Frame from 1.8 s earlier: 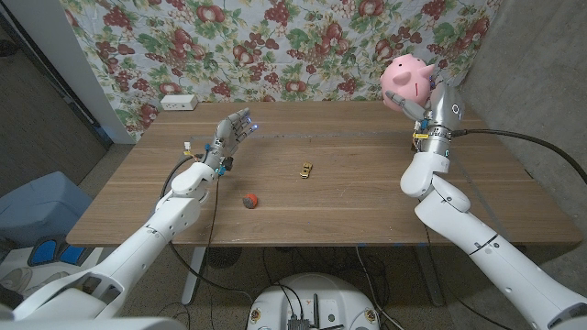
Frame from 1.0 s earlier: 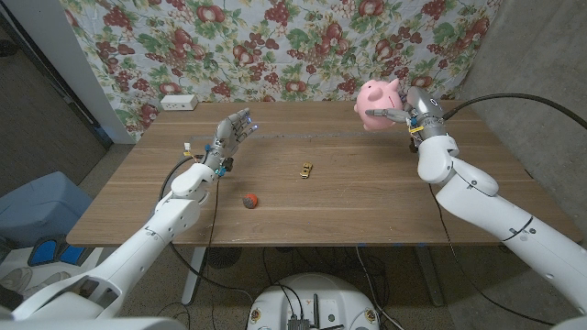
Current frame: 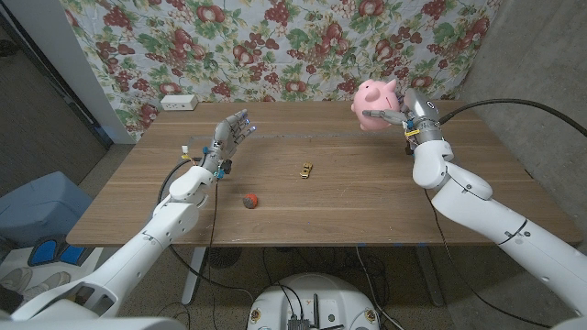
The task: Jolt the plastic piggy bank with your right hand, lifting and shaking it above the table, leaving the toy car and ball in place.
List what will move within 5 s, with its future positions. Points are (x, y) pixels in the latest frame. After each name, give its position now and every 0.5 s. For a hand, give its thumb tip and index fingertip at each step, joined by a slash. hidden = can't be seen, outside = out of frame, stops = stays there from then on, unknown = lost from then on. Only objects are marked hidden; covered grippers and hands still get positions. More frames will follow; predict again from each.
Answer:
pink piggy bank: (376, 105) (385, 96) (394, 88) (387, 94) (375, 109) (369, 118) (375, 108) (392, 92) (404, 86) (394, 93) (382, 105)
right robot hand: (363, 113)/(389, 91) (370, 105)/(399, 85) (376, 97)/(410, 79) (372, 103)/(402, 84) (363, 116)/(387, 94) (358, 124)/(380, 101) (362, 116)/(387, 95) (376, 101)/(407, 83) (384, 94)/(419, 78) (377, 101)/(409, 83) (369, 111)/(395, 92)

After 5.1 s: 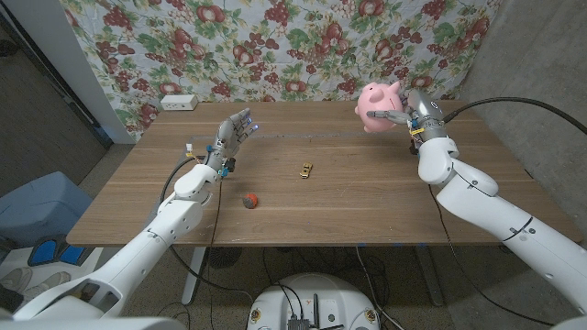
pink piggy bank: (380, 107) (378, 111) (376, 114) (374, 117) (371, 124) (370, 129) (370, 134) (372, 139) (374, 142) (375, 146) (376, 147)
right robot hand: (367, 114)/(393, 93) (366, 116)/(390, 96) (364, 119)/(387, 98) (362, 123)/(384, 101) (359, 128)/(381, 106) (357, 134)/(378, 111) (357, 139)/(377, 116) (358, 143)/(378, 121) (360, 147)/(379, 124) (362, 150)/(380, 127) (364, 152)/(381, 129)

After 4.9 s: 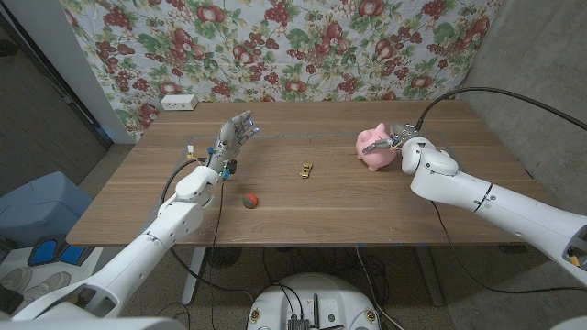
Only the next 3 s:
right robot hand: (363, 152)/(381, 129) (366, 150)/(382, 127) (371, 149)/(385, 126) (368, 143)/(384, 124) (366, 135)/(384, 121) (368, 122)/(386, 112) (376, 109)/(385, 108)

